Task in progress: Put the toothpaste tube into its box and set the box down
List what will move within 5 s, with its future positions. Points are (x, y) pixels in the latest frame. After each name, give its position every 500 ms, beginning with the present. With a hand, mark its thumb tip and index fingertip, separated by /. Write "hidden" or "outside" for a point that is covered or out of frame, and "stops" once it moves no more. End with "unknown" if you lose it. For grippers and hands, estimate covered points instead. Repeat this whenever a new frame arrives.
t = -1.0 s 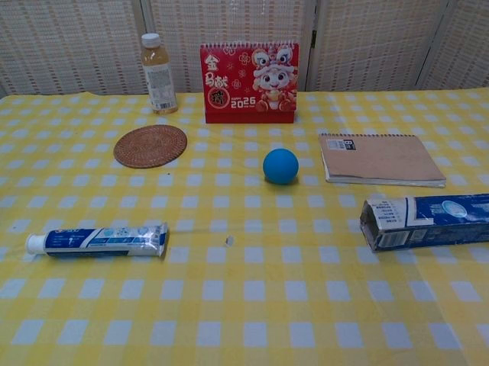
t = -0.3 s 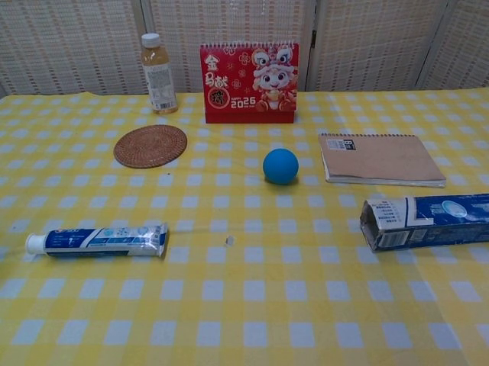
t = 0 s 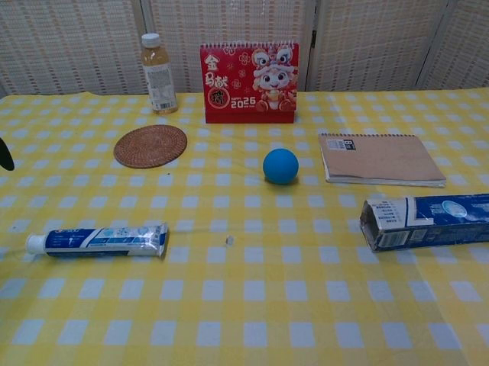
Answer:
blue and white toothpaste tube: (99, 241) (99, 241) (99, 241) (98, 243) (101, 237) (117, 192) (111, 152) (103, 138) (94, 106) (81, 43) (100, 17)
blue toothpaste box: (437, 221) (437, 221) (437, 221) (437, 221) (437, 221) (437, 221) (437, 221) (438, 221) (436, 216) (418, 184) (358, 160)
left robot hand: (0, 221)/(11, 169) (75, 240)/(91, 198) (107, 252)/(126, 215) (118, 256)/(127, 227) (126, 247)/(126, 224) (125, 202)/(124, 174) (111, 160)/(112, 125) (104, 147)/(101, 111) (100, 126)/(95, 91) outside outside
right robot hand: outside outside outside outside outside outside (487, 212)/(476, 152) (476, 238)/(435, 191) (459, 234)/(434, 193) (432, 209)/(419, 161) (374, 195)/(370, 144)

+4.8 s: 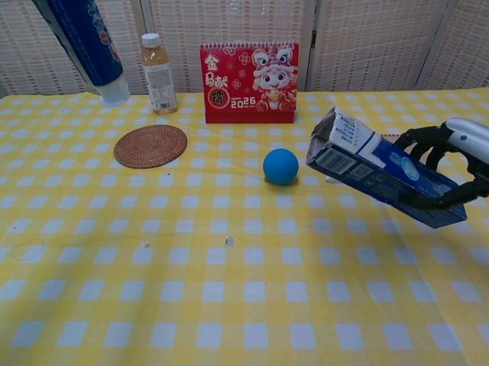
blue and white toothpaste tube: (79, 21) (125, 11) (162, 13) (177, 14) (185, 17) hidden hidden hidden hidden hidden hidden
blue toothpaste box: (384, 168) (328, 151) (273, 147) (234, 139) (224, 116) (222, 110) (228, 109) (259, 132) (306, 191) (322, 220) (321, 224)
left robot hand: outside outside outside outside outside outside (123, 11)/(122, 0) outside (8, 76)/(6, 26) (0, 69)/(12, 18) outside
right robot hand: (400, 197)/(392, 149) (344, 192)/(345, 139) (286, 190)/(294, 139) (249, 185)/(258, 132) (237, 165)/(251, 113) (238, 160)/(252, 106) (246, 159)/(260, 104) (278, 177)/(283, 121) (325, 220)/(313, 169) (350, 226)/(322, 163) outside

